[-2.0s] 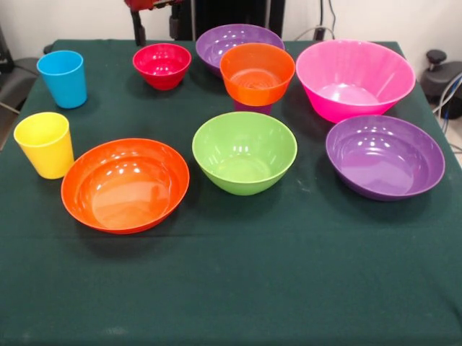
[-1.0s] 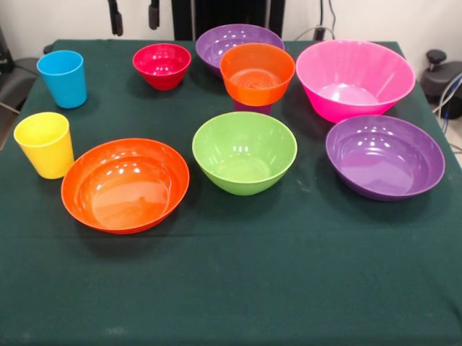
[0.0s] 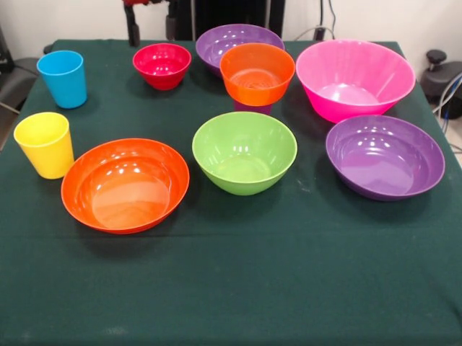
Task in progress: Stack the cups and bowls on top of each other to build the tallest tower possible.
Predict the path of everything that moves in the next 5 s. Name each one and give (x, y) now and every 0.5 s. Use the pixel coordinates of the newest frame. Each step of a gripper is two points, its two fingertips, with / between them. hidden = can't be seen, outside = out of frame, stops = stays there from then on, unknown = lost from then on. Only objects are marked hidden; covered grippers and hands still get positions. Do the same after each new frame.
green bowl: (245, 153) (245, 153) (245, 153) (245, 153) (245, 153) (245, 153) (245, 153) (245, 153) (245, 153) (250, 151) (262, 148)
robot gripper: (134, 45)/(171, 39) (152, 66)/(189, 58) (152, 77)/(190, 68) (150, 86)/(189, 76) (169, 92)/(204, 84) (172, 100)/(206, 91) (168, 112)/(203, 102) (181, 120)/(215, 109) (203, 129)/(236, 118) (238, 154)/(269, 140) (261, 174)/(290, 160)

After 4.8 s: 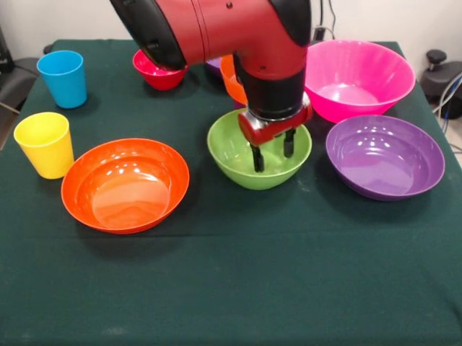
green bowl: (259, 148) (267, 149) (271, 150) (270, 157) (270, 166) (271, 174) stops
robot gripper: (259, 171)/(288, 156) (264, 178)/(294, 166) (265, 181)/(295, 172) (265, 188)/(297, 180) (270, 198)/(304, 187) (284, 206)/(320, 191) (295, 212)/(333, 195) (286, 230)/(329, 214) (267, 240)/(312, 223) (233, 228)/(277, 214) (203, 216)/(245, 204)

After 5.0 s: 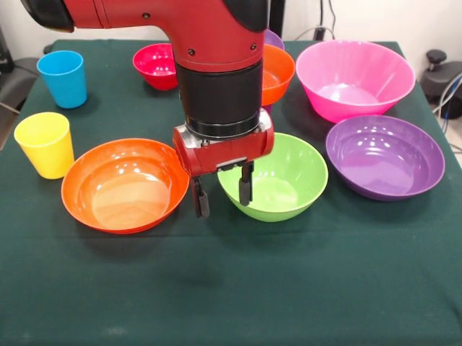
green bowl: (272, 177) (272, 177) (272, 177) (272, 177) (272, 177) (272, 177) (272, 177) (272, 177) (274, 177) (278, 177) (283, 181)
robot gripper: (203, 216)/(245, 204) (207, 223)/(249, 210) (205, 217)/(245, 202) (202, 209)/(241, 195) (200, 206)/(238, 192) (211, 202)/(247, 185) (211, 204)/(245, 188) (215, 212)/(246, 196) (224, 217)/(247, 201) (233, 219)/(250, 201) (240, 226)/(257, 208)

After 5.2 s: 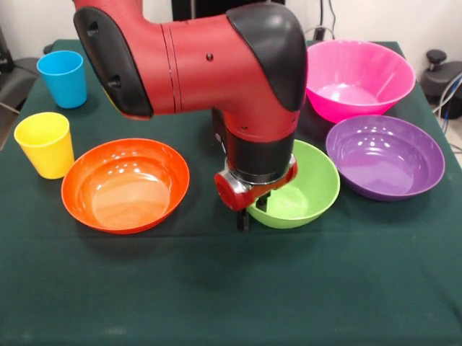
green bowl: (285, 183) (292, 187) (295, 186) (295, 184) (295, 182) (295, 180) (296, 179) (305, 179) (304, 176) (298, 170) (295, 167)
shallow purple bowl: (385, 157) (385, 157) (385, 157) (386, 157) (387, 157) (387, 157) (389, 157) (394, 155) stops
robot gripper: (243, 230)/(261, 212) (255, 236)/(272, 217) (257, 230)/(272, 212) (256, 224)/(270, 207) (254, 220)/(268, 204) (252, 216)/(266, 202) (254, 214)/(267, 199) (259, 209)/(273, 198) (256, 204)/(271, 195) (249, 198)/(264, 191) (250, 200)/(265, 192)

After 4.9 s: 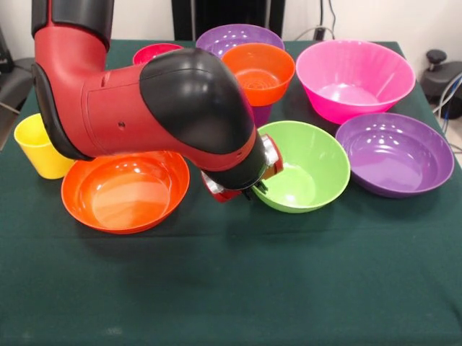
green bowl: (295, 167) (292, 168) (299, 170) (304, 174) (308, 178) (315, 185) (320, 191) (324, 195) (327, 199) (328, 201) (328, 197)
robot gripper: (250, 199)/(265, 192) (249, 203)/(264, 194) (256, 205)/(271, 198) (261, 209)/(276, 201) (268, 216)/(282, 206) (273, 224)/(287, 214) (277, 228)/(291, 219) (282, 232)/(295, 222) (284, 237)/(297, 226) (283, 236)/(296, 226) (281, 229)/(295, 219)

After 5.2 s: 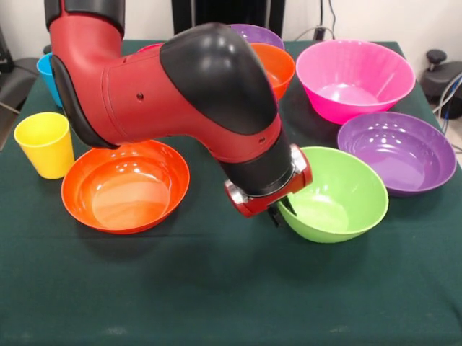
green bowl: (329, 195) (336, 179) (353, 146) (338, 115) (308, 79) (263, 61) (226, 34) (212, 3) (196, 0) (188, 2) (196, 2)
robot gripper: (280, 225)/(295, 215) (284, 212)/(300, 201) (300, 187)/(315, 173) (284, 161)/(300, 145) (257, 129)/(271, 112) (214, 110)/(228, 94) (177, 77)/(191, 58) (162, 36)/(174, 12) outside (145, 18)/(155, 6) (155, 22)/(165, 10)

